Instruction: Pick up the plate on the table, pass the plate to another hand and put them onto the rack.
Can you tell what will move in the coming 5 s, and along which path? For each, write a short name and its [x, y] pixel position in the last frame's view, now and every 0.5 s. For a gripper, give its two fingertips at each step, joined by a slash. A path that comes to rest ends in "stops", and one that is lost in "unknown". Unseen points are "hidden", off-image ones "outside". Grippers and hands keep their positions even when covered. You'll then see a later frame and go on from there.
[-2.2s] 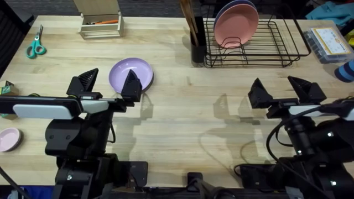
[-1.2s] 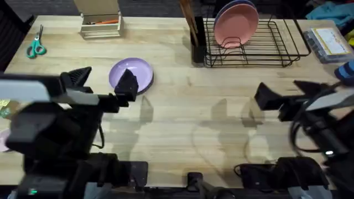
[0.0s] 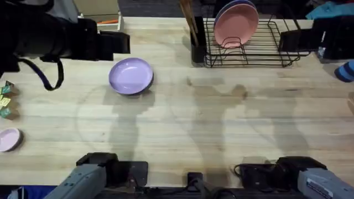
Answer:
purple plate: [131, 76] [131, 76] [131, 76] [131, 76] [131, 76] [130, 76] [127, 77] [132, 73] [136, 68] [146, 57] [164, 47]
left gripper: [111, 49]/[129, 44] [84, 54]/[108, 50] [80, 64]/[108, 59] [80, 73]/[111, 69] [88, 81]/[116, 77] [95, 84]/[116, 81] [103, 82]/[111, 80] [112, 74]/[115, 73] [116, 61]/[119, 61] [125, 48]/[128, 47] [141, 37]/[144, 37]
right gripper: [279, 43]/[299, 47] [273, 44]/[291, 48] [271, 44]/[289, 49] [270, 45]/[288, 49] [270, 45]/[288, 49] [270, 43]/[288, 48] [270, 42]/[288, 47] [270, 40]/[288, 45] [270, 40]/[288, 45] [270, 40]/[288, 45] [262, 40]/[280, 45]

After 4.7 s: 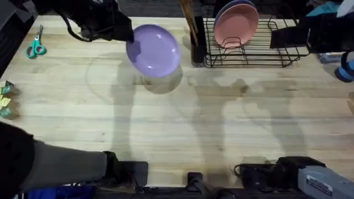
purple plate: [153, 50] [171, 45] [176, 45] [178, 45] [178, 45] [178, 45] [177, 45] [176, 47] [179, 45] [191, 30] [219, 13]
left gripper: [131, 41]/[133, 40] [148, 35]/[151, 34] [152, 35]/[156, 35] [154, 35]/[158, 35] [154, 35]/[158, 35] [154, 36]/[157, 35] [153, 36]/[157, 36] [150, 37]/[160, 34] [138, 35]/[163, 27] [124, 25]/[153, 21] [118, 20]/[145, 19]
right gripper: [270, 40]/[288, 45] [257, 40]/[274, 46] [249, 36]/[268, 47] [231, 37]/[251, 49] [206, 42]/[228, 52] [188, 49]/[209, 56] [193, 54]/[203, 57] [196, 57]/[200, 58] [199, 49]/[203, 50] [215, 28]/[219, 30] [244, 8]/[248, 10]

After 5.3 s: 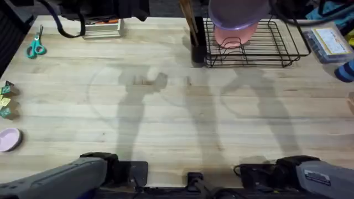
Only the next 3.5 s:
purple plate: [240, 4] [247, 4] [244, 13] [241, 23] [238, 30] [237, 32] [237, 34] [237, 35]
right gripper: [263, 0]/[267, 0] [262, 0]/[264, 0] [257, 6]/[259, 7] [251, 11]/[253, 14] [247, 20]/[249, 23] [243, 20]/[246, 32] [242, 19]/[244, 41] [256, 19]/[249, 43]

